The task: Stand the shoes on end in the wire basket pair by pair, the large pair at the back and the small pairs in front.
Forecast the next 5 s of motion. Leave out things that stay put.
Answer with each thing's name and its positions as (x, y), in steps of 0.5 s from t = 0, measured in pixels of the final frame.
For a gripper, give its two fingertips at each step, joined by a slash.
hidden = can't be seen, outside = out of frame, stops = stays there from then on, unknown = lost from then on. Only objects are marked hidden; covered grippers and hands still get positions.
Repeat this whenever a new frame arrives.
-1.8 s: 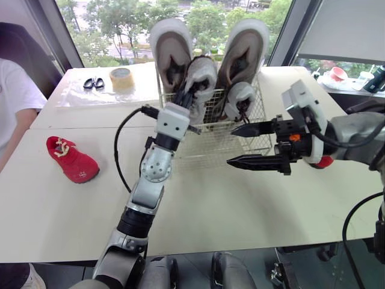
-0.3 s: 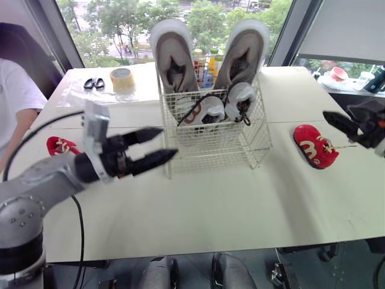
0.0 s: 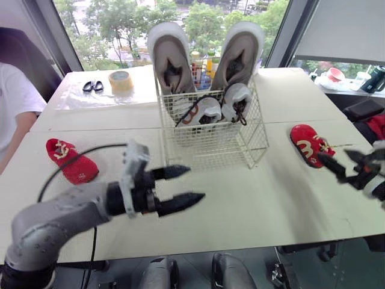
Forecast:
small red shoe: (313, 146) (313, 146) (313, 146) (303, 140) (372, 6) (216, 9) (191, 30) (181, 34) (164, 16) (167, 19) (175, 31)
small red shoe: (73, 161) (73, 161) (73, 161) (66, 165) stops
left gripper: (191, 169)/(205, 195) (200, 179)/(216, 208) (196, 180)/(212, 207) (180, 173)/(197, 203) (112, 25)/(116, 10) (116, 4)/(119, 0) (147, 20)/(158, 4) (147, 27)/(159, 13) (130, 14)/(134, 4) (133, 23)/(135, 10) (143, 35)/(146, 18)
right gripper: (317, 155)/(345, 151) (309, 170)/(335, 171) (303, 160)/(325, 157) (298, 147)/(313, 143) (356, 6)/(368, 0) (204, 39)/(229, 18) (191, 65)/(217, 43) (199, 65)/(222, 43) (227, 19)/(244, 12) (236, 3)/(252, 0) (234, 8)/(250, 0)

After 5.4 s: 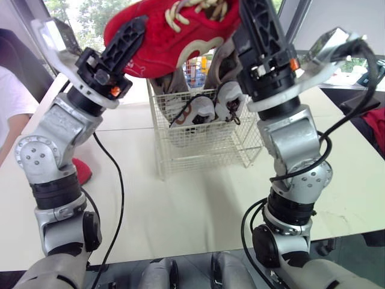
small red shoe: (174, 31) (182, 33) (184, 35) (190, 35) (195, 36) (210, 37) (239, 39) (268, 42) (261, 72) (255, 102) (248, 132)
left gripper: (141, 34)/(145, 16) (147, 36)/(151, 20) (149, 36)/(153, 19) (153, 37)/(158, 21) (158, 39)/(164, 22) (159, 56)/(166, 45) (155, 96)/(164, 99) (152, 137)/(162, 152) (145, 130)/(157, 143) (139, 124)/(152, 134) (132, 118)/(147, 125)
right gripper: (233, 11)/(248, 0) (238, 12)/(253, 0) (235, 13)/(244, 0) (231, 15)/(239, 0) (228, 17)/(233, 0) (234, 20)/(238, 4) (256, 26)/(260, 14) (278, 31)/(282, 24) (271, 56)/(273, 40) (264, 80)/(265, 55) (257, 105)/(256, 70)

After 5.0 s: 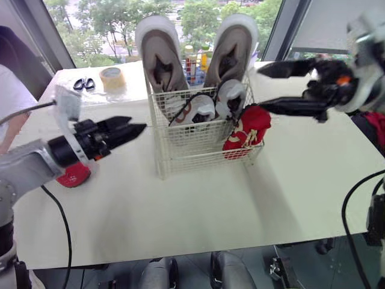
small red shoe: (66, 165) (66, 165) (69, 160) (59, 163) (41, 80) (102, 79) (181, 100) (204, 112) (194, 117) (192, 117) (191, 117)
left gripper: (132, 118)/(147, 125) (48, 111)/(53, 117) (49, 146)/(46, 158) (53, 155)/(49, 161) (30, 71)/(32, 82) (89, 69)/(94, 77) (169, 87)/(176, 91) (189, 101)/(196, 104) (177, 106)/(184, 111) (175, 106)/(182, 111) (172, 106)/(180, 111)
right gripper: (257, 105)/(256, 70) (244, 178)/(227, 137) (255, 189)/(235, 150) (255, 193)/(238, 153) (252, 180)/(237, 142) (249, 175)/(237, 139) (246, 172)/(237, 138) (246, 169)/(239, 137) (247, 169)/(240, 137) (246, 170)/(238, 139) (245, 171)/(237, 140)

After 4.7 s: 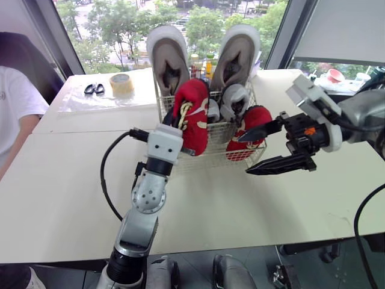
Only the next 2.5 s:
small red shoe: (191, 117) (190, 117) (191, 121) (191, 126) (187, 137) (183, 139)
left gripper: (174, 106)/(182, 111) (171, 106)/(179, 111) (174, 111)/(182, 116) (177, 118)/(184, 122) (172, 128)/(182, 134) (153, 126)/(176, 138)

